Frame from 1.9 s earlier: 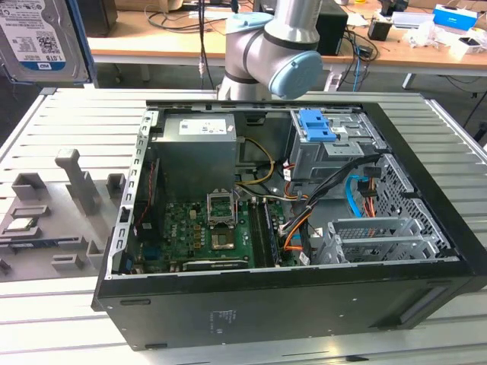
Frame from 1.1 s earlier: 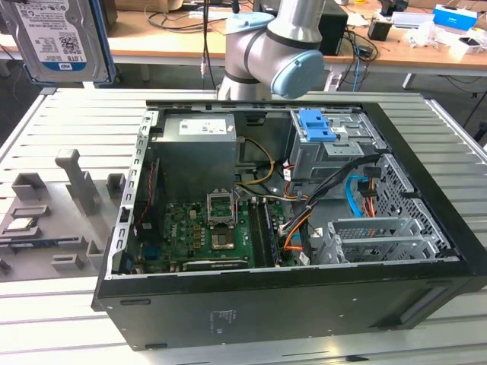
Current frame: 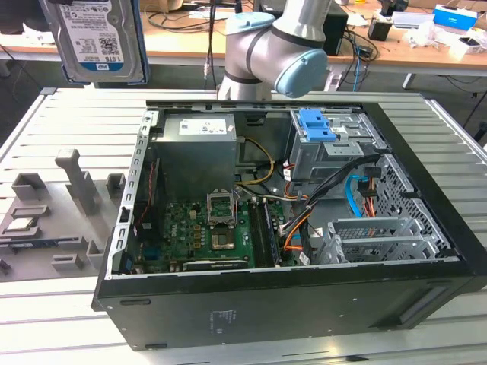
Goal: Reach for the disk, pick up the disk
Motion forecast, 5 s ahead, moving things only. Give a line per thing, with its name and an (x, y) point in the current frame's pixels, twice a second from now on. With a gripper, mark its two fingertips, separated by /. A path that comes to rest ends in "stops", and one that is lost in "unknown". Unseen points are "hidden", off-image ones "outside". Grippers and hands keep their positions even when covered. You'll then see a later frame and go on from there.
hard disk in blue caddy: (93, 26) (104, 28) (114, 29) (125, 31) (130, 34) (133, 36) (136, 39) (139, 42) (142, 45) (144, 47) (146, 50)
black two-finger gripper: (61, 3)/(66, 0) (73, 6)/(78, 2) (85, 8)/(89, 4) (97, 11)/(101, 6) (103, 14)/(107, 9) (106, 17)/(111, 12) (110, 21)/(114, 15) (113, 24)/(118, 19) (116, 27)/(121, 22) (119, 30)/(123, 25) (122, 33)/(126, 27)

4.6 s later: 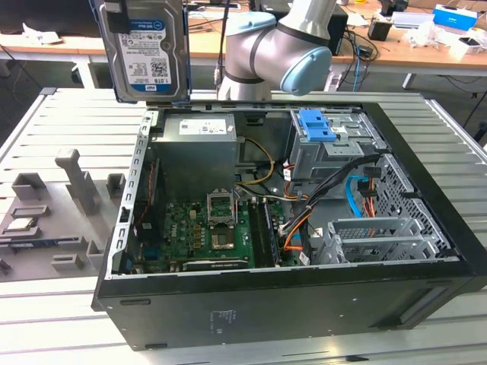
hard disk in blue caddy: (145, 48) (146, 50) (148, 53) (150, 55) (150, 58) (150, 60) (150, 63) (149, 66) (149, 69) (148, 71) (147, 74)
black two-finger gripper: (119, 30)/(124, 25) (122, 34)/(127, 28) (125, 37)/(130, 31) (127, 40)/(132, 34) (127, 43)/(132, 37) (127, 46)/(131, 40) (126, 49)/(131, 42) (126, 51)/(130, 45) (125, 54)/(130, 48) (124, 57)/(128, 51) (122, 60)/(127, 54)

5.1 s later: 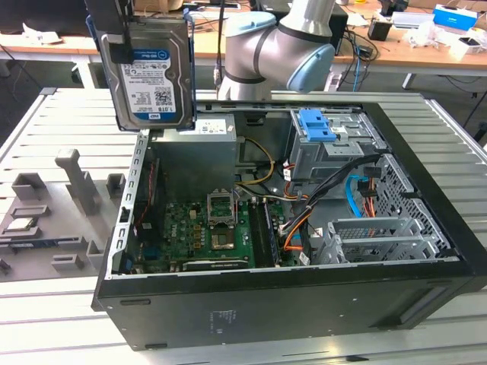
hard disk in blue caddy: (147, 75) (145, 79) (144, 82) (143, 85) (142, 90) (140, 94) (139, 98) (137, 104) (135, 111) (133, 119) (130, 129)
black two-finger gripper: (122, 61)/(126, 55) (120, 65)/(124, 58) (119, 69)/(123, 62) (117, 73)/(122, 66) (115, 77)/(120, 70) (113, 81)/(118, 74) (111, 86)/(117, 78) (109, 92)/(114, 85) (106, 100)/(112, 92) (103, 108)/(108, 100) (98, 120)/(104, 111)

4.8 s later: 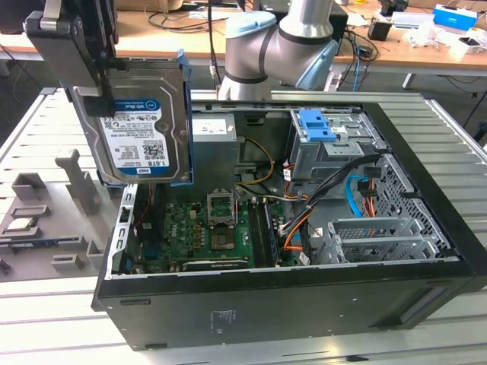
hard disk in blue caddy: (132, 123) (127, 139) (123, 154) (117, 171) (113, 189) (129, 190) (149, 191) (167, 191) (185, 190) (199, 190) (212, 190)
black two-finger gripper: (100, 113)/(107, 104) (93, 130)/(100, 121) (86, 148)/(93, 137) (78, 167)/(86, 155) (70, 187)/(78, 175) (87, 190)/(94, 177) (109, 190)/(116, 177) (129, 189)/(135, 176) (148, 189)/(152, 176) (164, 189)/(167, 176) (177, 189)/(180, 176)

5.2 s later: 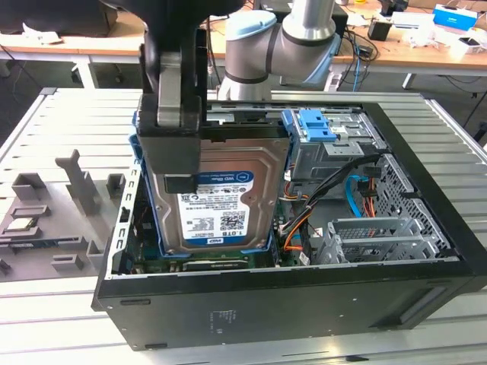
hard disk in blue caddy: (216, 190) (231, 189) (244, 189) (259, 189) (274, 189) (290, 189) (305, 188) (319, 188) (334, 188) (349, 188) (362, 187)
black two-finger gripper: (181, 189)/(184, 176) (197, 189)/(199, 176) (212, 188)/(213, 175) (228, 188)/(229, 175) (246, 187)/(246, 175) (264, 187)/(263, 175) (281, 187)/(280, 174) (297, 186)/(295, 174) (313, 186)/(309, 174) (329, 186)/(325, 174) (344, 186)/(339, 173)

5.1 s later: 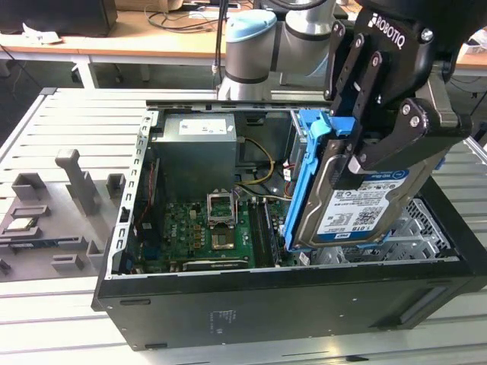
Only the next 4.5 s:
hard disk in blue caddy: (365, 187) (380, 187) (394, 186) (408, 185) (420, 185) (424, 182) (422, 179) (420, 175) (418, 171) (417, 168)
black two-finger gripper: (347, 186)/(342, 173) (364, 185)/(358, 173) (380, 185)/(374, 173) (396, 185)/(389, 173) (409, 184)/(401, 172) (413, 182)/(406, 170) (412, 178)/(404, 166) (410, 174)/(403, 162) (409, 170)/(401, 158) (408, 167)/(400, 155)

